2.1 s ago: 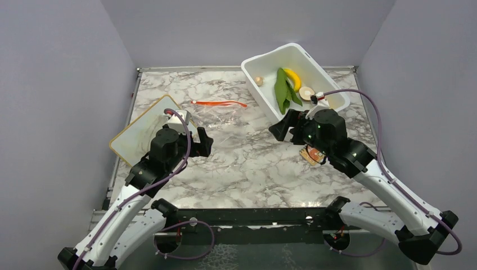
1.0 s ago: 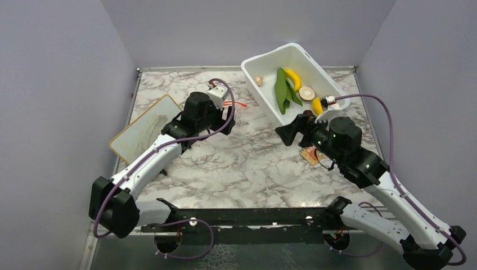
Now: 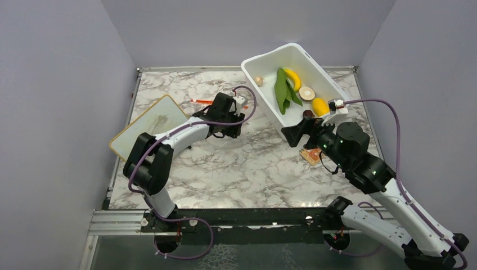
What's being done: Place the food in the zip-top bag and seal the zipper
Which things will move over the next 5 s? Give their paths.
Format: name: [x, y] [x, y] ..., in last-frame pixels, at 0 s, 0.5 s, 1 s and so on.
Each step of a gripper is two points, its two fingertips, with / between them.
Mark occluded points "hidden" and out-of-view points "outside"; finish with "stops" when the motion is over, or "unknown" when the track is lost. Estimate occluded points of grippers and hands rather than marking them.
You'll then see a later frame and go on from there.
clear zip-top bag with orange zipper: [218, 117] [217, 118] [219, 128] [223, 145] [223, 154] [222, 157] [222, 157] [223, 157] [234, 141] [235, 146] [238, 146]
robot's left gripper: [233, 129]/[240, 133] [236, 134]/[246, 139] [240, 141]/[240, 141] [235, 161]/[235, 161] [228, 165]/[236, 169] [207, 148]/[225, 157] [195, 143]/[214, 151] [196, 144]/[214, 150] [214, 145]/[229, 144] [235, 130]/[247, 126] [242, 130]/[242, 130]
robot's right gripper: [283, 128]/[304, 126] [283, 129]/[304, 127] [283, 129]/[303, 127] [272, 134]/[290, 132] [253, 141]/[267, 136] [242, 142]/[252, 136] [231, 144]/[239, 137] [241, 145]/[242, 144] [255, 131]/[255, 130] [258, 141]/[259, 140] [254, 144]/[255, 144]

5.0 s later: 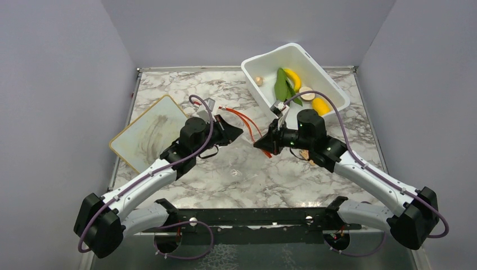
clear zip-top bag with orange zipper: [238, 145] [238, 150] [237, 152] [236, 153] [238, 154] [243, 154] [251, 149] [255, 144] [250, 146] stops
robot's left gripper: [242, 130]/[242, 130] [245, 139]/[245, 139] [245, 145]/[245, 145] [244, 146]/[244, 146] [245, 147]/[245, 147] [244, 149]/[244, 149] [240, 152]/[242, 154] [239, 138]/[251, 143] [244, 141]/[257, 142] [236, 144]/[243, 145] [231, 146]/[242, 149]
robot's right gripper: [254, 144]/[254, 144] [254, 146]/[260, 141] [258, 146]/[263, 143] [255, 156]/[259, 154] [251, 155]/[256, 152] [255, 152]/[256, 151] [265, 142]/[265, 141] [259, 143]/[259, 143] stops

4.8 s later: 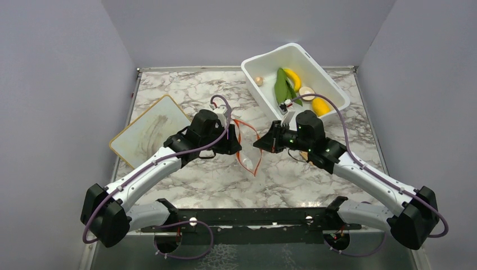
clear zip-top bag with orange zipper: [247, 148] [253, 149] [255, 146] [257, 143] [258, 141] [254, 142] [251, 141] [250, 136] [242, 144] [236, 149] [235, 150]
robot's left gripper: [233, 146]/[241, 147] [242, 146]/[254, 149] [254, 138]/[265, 141] [255, 126]/[265, 130] [248, 131]/[255, 133] [243, 132]/[247, 134] [248, 134]/[249, 134] [234, 124]/[234, 124] [225, 135]/[225, 135] [224, 141]/[224, 141] [224, 142]/[224, 142]
robot's right gripper: [254, 144]/[254, 144] [264, 144]/[264, 144] [267, 146]/[267, 145] [265, 131]/[266, 131] [261, 136]/[262, 136] [257, 139]/[258, 139] [254, 141]/[255, 141] [268, 132]/[269, 132] [260, 149]/[261, 149] [251, 141]/[261, 137] [258, 106]/[271, 102]

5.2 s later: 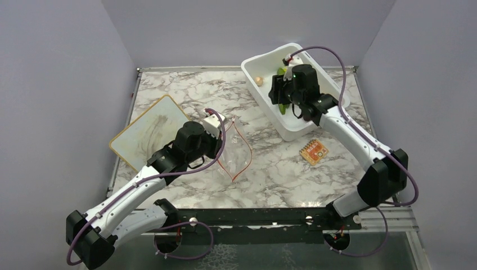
clear zip-top bag with orange zipper: [234, 151] [232, 151] [231, 151] [231, 151] [229, 148] [227, 137] [223, 124] [223, 122] [228, 135] stops
green leafy vegetable: [285, 91] [285, 91] [285, 92] [283, 92] [283, 90] [287, 88] [281, 104] [271, 131] [267, 151] stops
robot's left gripper: [224, 142]/[225, 142] [223, 142]/[223, 142] [223, 142]/[223, 142] [223, 142]/[223, 142] [219, 140]/[220, 140] [218, 132]/[218, 132] [214, 117]/[214, 117] [216, 114]/[216, 114] [230, 126]/[230, 126] [233, 128]/[233, 128] [234, 128]/[234, 128]
robot's right gripper: [269, 94]/[281, 92] [276, 92]/[294, 89] [280, 96]/[296, 92] [283, 99]/[289, 97] [286, 89]/[289, 88] [294, 87]/[296, 87] [287, 102]/[289, 101] [279, 135]/[280, 134] [276, 150]/[276, 150] stops

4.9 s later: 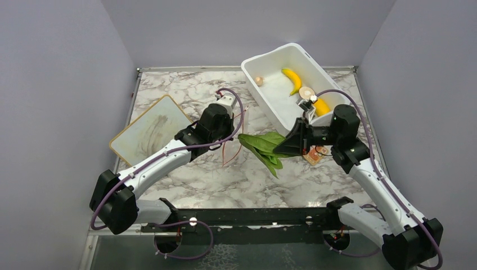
clear zip-top bag with orange zipper: [230, 135] [232, 136] [232, 137] [232, 138] [235, 139] [236, 138] [241, 139] [241, 138] [241, 134] [243, 129] [243, 128]
green leafy vegetable: [265, 150] [262, 146] [260, 148] [257, 147] [254, 146] [256, 139] [248, 144] [250, 140] [248, 135] [247, 129] [245, 128]
robot's left gripper: [233, 128]/[233, 128] [237, 129]/[237, 129] [237, 130]/[237, 130] [241, 134]/[241, 134] [244, 136]/[244, 136] [240, 138]/[240, 138] [247, 136]/[247, 136] [250, 137]/[251, 137] [252, 134]/[253, 134] [256, 140]/[256, 140] [259, 136]/[259, 136]
robot's right gripper: [274, 150]/[274, 149] [271, 147]/[271, 147] [269, 148]/[269, 148] [264, 148]/[264, 147] [257, 142]/[258, 141] [265, 137]/[266, 136] [251, 140]/[252, 139] [253, 136]/[254, 135] [247, 139]/[248, 138] [246, 131]/[247, 130] [247, 131]/[248, 130]

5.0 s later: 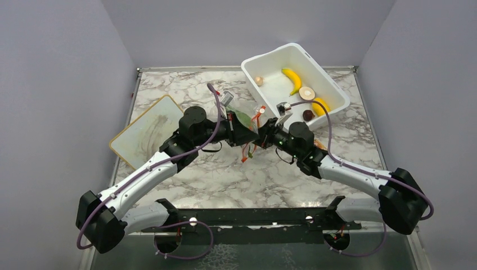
clear zip-top bag with orange zipper: [243, 128] [245, 123] [253, 127] [244, 131] [247, 137] [250, 142] stops
green leafy vegetable: [245, 128] [245, 123] [252, 124] [246, 133] [250, 141] [253, 148] [252, 152] stops
robot's right gripper: [247, 131]/[248, 131] [249, 128]/[250, 128] [251, 129]/[252, 128] [243, 136]/[249, 135] [263, 132]/[270, 130] [270, 144]/[276, 143] [262, 161]/[267, 162] [259, 158]/[263, 159] [252, 155]/[260, 157] [271, 133]/[275, 133] [257, 146]/[261, 145]

